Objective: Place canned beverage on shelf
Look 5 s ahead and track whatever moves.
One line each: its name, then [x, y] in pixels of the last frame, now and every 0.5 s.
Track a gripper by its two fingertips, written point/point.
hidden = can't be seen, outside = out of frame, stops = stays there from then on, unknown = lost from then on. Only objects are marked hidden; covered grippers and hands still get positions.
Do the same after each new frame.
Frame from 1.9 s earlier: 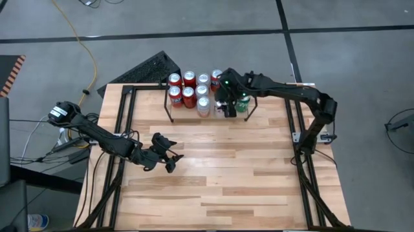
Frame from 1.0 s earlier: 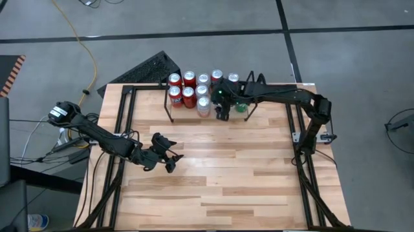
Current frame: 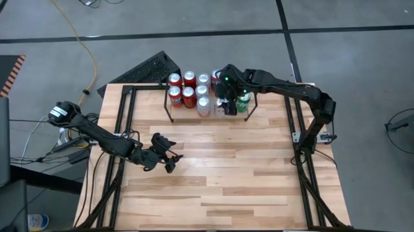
robot's right gripper: [218, 106]/[217, 95] [217, 109]/[217, 98] [219, 107]/[219, 96] [215, 109]/[220, 99] [215, 105]/[221, 96] [213, 105]/[219, 95] [219, 103]/[225, 92] [241, 106]/[245, 94] [235, 84]/[242, 75] [235, 82]/[238, 79] [232, 83]/[234, 80]

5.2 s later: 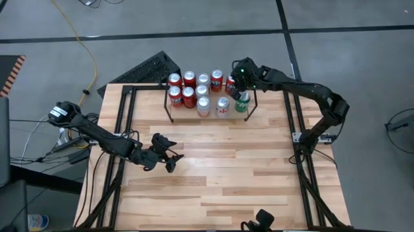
robot's left gripper: [178, 143]/[184, 155] [178, 143]/[184, 155] [178, 143]/[184, 155] [178, 146]/[184, 157] [174, 148]/[171, 164] [151, 137]/[149, 149] [156, 144]/[150, 159] [148, 139]/[140, 155] [158, 146]/[152, 160] [160, 147]/[155, 160] [160, 148]/[156, 162]
robot's right gripper: [233, 83]/[234, 81] [232, 86]/[234, 84] [231, 87]/[232, 85] [231, 102]/[232, 99] [234, 129]/[234, 125] [247, 145]/[247, 142] [254, 142]/[254, 138] [265, 139]/[264, 135] [263, 142]/[262, 139] [257, 148]/[256, 145] [256, 151]/[255, 148]

